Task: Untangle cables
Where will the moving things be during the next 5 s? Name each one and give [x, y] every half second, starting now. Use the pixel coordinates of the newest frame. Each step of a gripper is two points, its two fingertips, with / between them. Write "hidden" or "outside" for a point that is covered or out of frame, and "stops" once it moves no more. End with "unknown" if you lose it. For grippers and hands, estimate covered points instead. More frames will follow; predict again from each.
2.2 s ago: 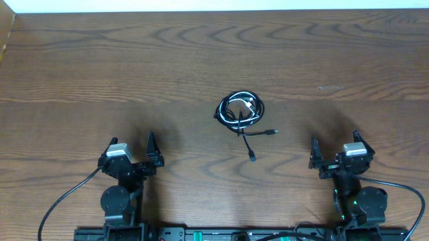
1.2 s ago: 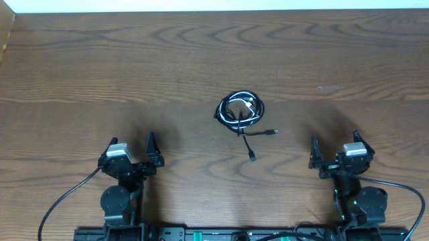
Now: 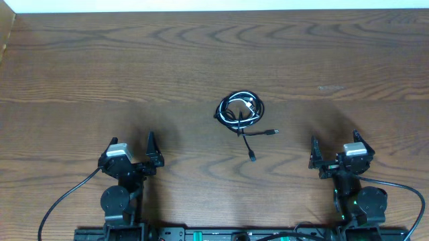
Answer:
robot's left gripper: [118, 140]/[151, 134] [118, 140]/[151, 134] [118, 140]/[151, 134] [118, 140]/[151, 134] [117, 140]/[151, 135] [114, 132]/[149, 126] [119, 119]/[154, 114] [124, 107]/[159, 103] [139, 92]/[172, 88] [152, 83]/[182, 80] [152, 80]/[182, 74]
robot's right gripper: [314, 137]/[352, 132] [314, 137]/[352, 131] [316, 136]/[355, 132] [317, 136]/[355, 132] [315, 137]/[352, 133] [316, 131]/[355, 127] [315, 117]/[354, 111] [308, 101]/[346, 92] [299, 81]/[332, 70] [287, 79]/[314, 69] [279, 82]/[302, 71]

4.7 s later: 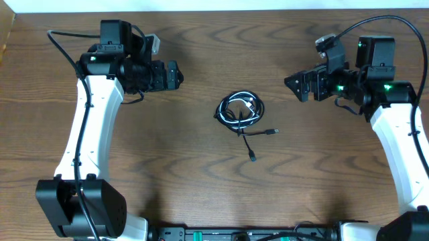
black cable: [241, 115] [241, 115] [241, 115] [241, 115] [241, 115] [241, 115] [241, 115] [244, 116] [245, 113] [237, 102] [237, 100]
white cable: [241, 109] [241, 109] [241, 109] [241, 109] [241, 109] [241, 109] [241, 109] [243, 109] [243, 107] [236, 95] [239, 95]
robot's left gripper: [152, 82]/[182, 78] [154, 78]/[184, 71] [181, 84]/[206, 77] [206, 89]/[228, 83] [215, 91]/[234, 86] [221, 98]/[236, 93] [221, 103]/[232, 100] [222, 106]/[233, 104] [227, 104]/[228, 103] [228, 78]/[229, 78] [238, 77]/[239, 77]
robot's right gripper: [285, 80]/[310, 70] [280, 81]/[304, 72] [286, 72]/[314, 64] [285, 74]/[313, 67] [285, 72]/[313, 66] [286, 72]/[313, 66] [286, 73]/[313, 67] [281, 75]/[308, 68] [281, 75]/[308, 68] [275, 69]/[297, 65] [255, 73]/[271, 71]

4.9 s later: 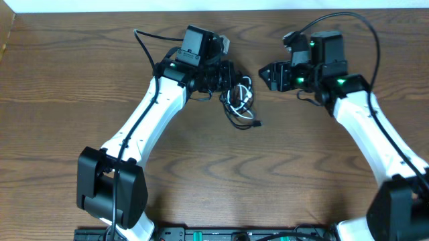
black cable: [238, 102] [233, 94] [236, 96] [241, 98] [245, 100] [226, 105] [219, 106] [219, 107] [221, 113] [234, 114] [239, 115]
white cable: [239, 97] [236, 88] [237, 92] [240, 93] [242, 94] [224, 102] [220, 103] [220, 104] [222, 110] [235, 108] [239, 111]
robot's left gripper: [237, 79]/[238, 79] [236, 69]/[237, 69] [238, 69]/[239, 69] [238, 68]/[239, 68] [204, 76]/[204, 75] [184, 88]/[189, 87] [182, 100]/[198, 96] [188, 101]/[202, 96] [189, 98]/[203, 94] [200, 90]/[215, 86] [217, 91]/[233, 86]
robot's right gripper: [259, 72]/[276, 69] [246, 73]/[258, 73] [233, 76]/[245, 78] [233, 72]/[235, 74] [266, 82]/[266, 82] [278, 63]/[288, 64] [237, 89]/[251, 87] [235, 103]/[243, 103] [234, 105]/[235, 105] [248, 96]/[248, 96] [245, 94]/[245, 94]

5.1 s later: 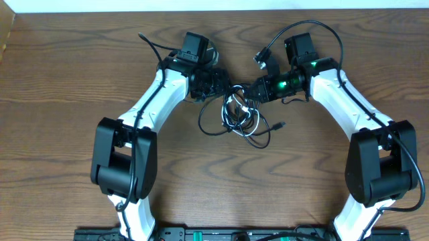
black cable: [240, 116] [246, 117] [247, 118] [245, 102] [244, 85] [244, 78] [246, 84] [247, 82] [245, 96] [244, 99] [243, 99]
white cable: [239, 111] [245, 110] [242, 109] [244, 96] [245, 83] [246, 77] [248, 83] [250, 85] [247, 94] [248, 98] [248, 99]
robot's left gripper: [217, 91]/[233, 87] [226, 99]/[240, 96] [232, 101]/[239, 99] [230, 99]/[231, 98] [231, 94]/[232, 94] [236, 72]/[237, 72] [239, 74]/[240, 74] [232, 63]/[233, 63] [179, 34]/[180, 34] [205, 64]/[206, 64] [204, 74]/[205, 73]
robot's right gripper: [245, 95]/[245, 95] [248, 93]/[248, 93] [247, 93]/[247, 93] [259, 78]/[259, 78] [264, 77]/[269, 76] [255, 79]/[262, 78] [247, 89]/[258, 90] [246, 89]/[258, 91] [263, 98]/[270, 99] [245, 94]/[254, 93] [225, 96]/[233, 93]

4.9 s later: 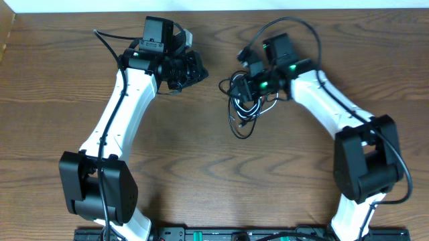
black cable: [245, 99] [238, 99] [230, 94] [226, 91] [227, 88] [228, 85] [228, 85] [233, 89] [235, 95] [235, 99] [237, 91]
white cable: [249, 99] [243, 97] [235, 95] [230, 94] [232, 92] [233, 90] [233, 90] [237, 92] [238, 95] [238, 96] [240, 85]
robot's left gripper: [206, 74]/[207, 73] [201, 74]/[204, 73] [211, 70]/[223, 66] [210, 78]/[224, 74] [208, 86]/[222, 83] [209, 89]/[216, 87] [211, 89]/[215, 87] [217, 90]/[218, 89] [235, 68]/[236, 68] [243, 69]/[243, 69] [241, 32]/[241, 32]
robot's right gripper: [228, 93]/[237, 89] [231, 94]/[231, 94] [250, 75]/[250, 75] [253, 80]/[253, 79] [261, 81]/[265, 81] [263, 81]/[267, 81] [256, 85]/[262, 84] [256, 86]/[262, 85] [250, 83]/[256, 82] [247, 80]/[252, 79] [248, 83]/[252, 83]

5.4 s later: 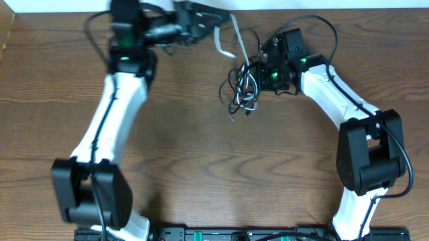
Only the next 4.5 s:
black cable: [243, 84] [242, 92] [242, 97] [242, 97] [244, 97] [249, 99] [254, 101] [245, 97] [228, 90] [228, 92]
white cable: [242, 72] [244, 86] [246, 94] [246, 94] [248, 94] [252, 95] [257, 97] [250, 95] [237, 91] [237, 90]
robot's left gripper: [227, 13]/[227, 13] [191, 20]/[191, 19] [204, 56]/[214, 51] [213, 80]/[227, 78] [222, 81]/[235, 82] [235, 87]/[246, 88] [246, 96]/[249, 96] [238, 82]/[239, 82] [241, 73]/[242, 73] [236, 69]/[237, 69]
robot's right gripper: [252, 82]/[255, 83] [262, 89]/[267, 89] [258, 74]/[267, 73] [267, 75]/[279, 74] [270, 76]/[282, 76] [270, 77]/[283, 76] [270, 78]/[283, 78] [259, 79]/[272, 77] [243, 72]/[256, 72] [241, 73]/[254, 74]

